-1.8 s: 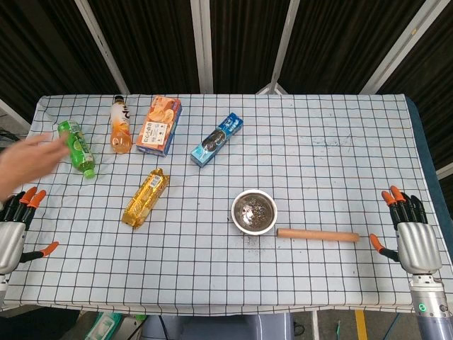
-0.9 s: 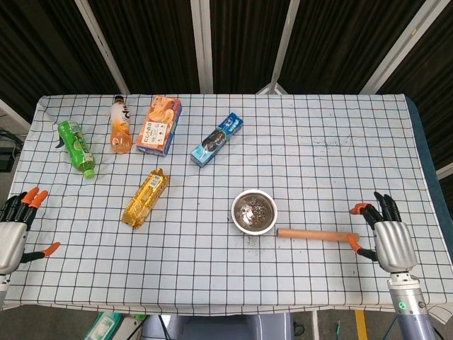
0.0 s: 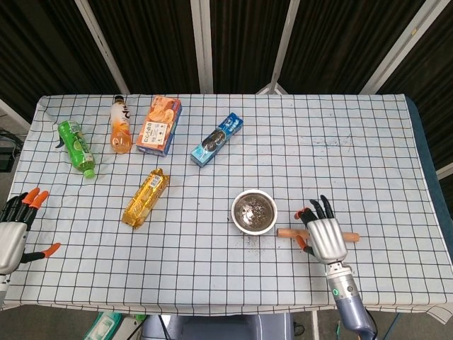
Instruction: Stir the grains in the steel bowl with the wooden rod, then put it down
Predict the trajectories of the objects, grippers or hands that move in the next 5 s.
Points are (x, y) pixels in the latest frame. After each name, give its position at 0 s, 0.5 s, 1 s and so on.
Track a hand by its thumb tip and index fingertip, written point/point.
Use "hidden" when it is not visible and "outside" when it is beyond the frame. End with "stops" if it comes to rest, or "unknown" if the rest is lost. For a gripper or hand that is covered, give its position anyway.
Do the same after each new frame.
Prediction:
wooden rod: (318, 235) (318, 235) (318, 235) (318, 236) (321, 239) (324, 241) (323, 239) (319, 228) (315, 208) (295, 194) (274, 189)
right robot hand: (297, 237)/(296, 217) (292, 241)/(291, 224) (289, 241)/(288, 226) (286, 240)/(287, 228) (288, 241)/(289, 229) (291, 241)/(292, 229) (293, 238)/(293, 226) (296, 224)/(299, 212) (301, 200)/(306, 188) (286, 187)/(292, 175) (269, 183)/(275, 172)

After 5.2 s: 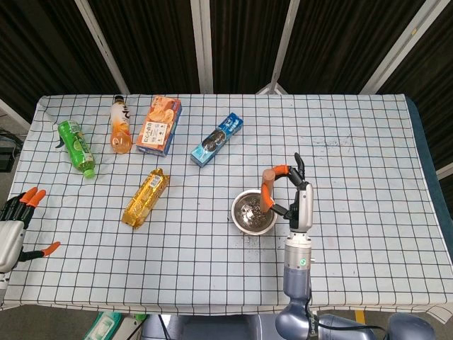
wooden rod: (267, 191) (256, 191) (255, 195) (255, 196) (256, 192) (259, 192) (259, 196) (261, 192) (290, 182) (334, 191) (356, 213)
right robot hand: (264, 186)/(270, 174) (254, 186)/(260, 174) (254, 187)/(260, 177) (253, 189)/(258, 179) (253, 186)/(259, 175) (256, 185)/(262, 174) (257, 190)/(262, 179) (259, 188)/(266, 177) (284, 180)/(290, 168) (317, 189)/(321, 177) (326, 213)/(328, 201)

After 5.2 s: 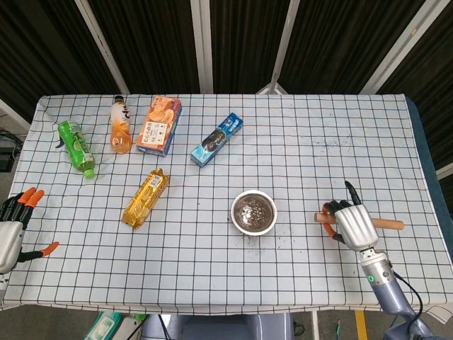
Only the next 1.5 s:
wooden rod: (360, 222) (352, 228) (343, 226) (340, 221)
right robot hand: (325, 223)/(325, 211) (321, 234)/(319, 221) (320, 239)/(314, 220) (321, 239)/(311, 212)

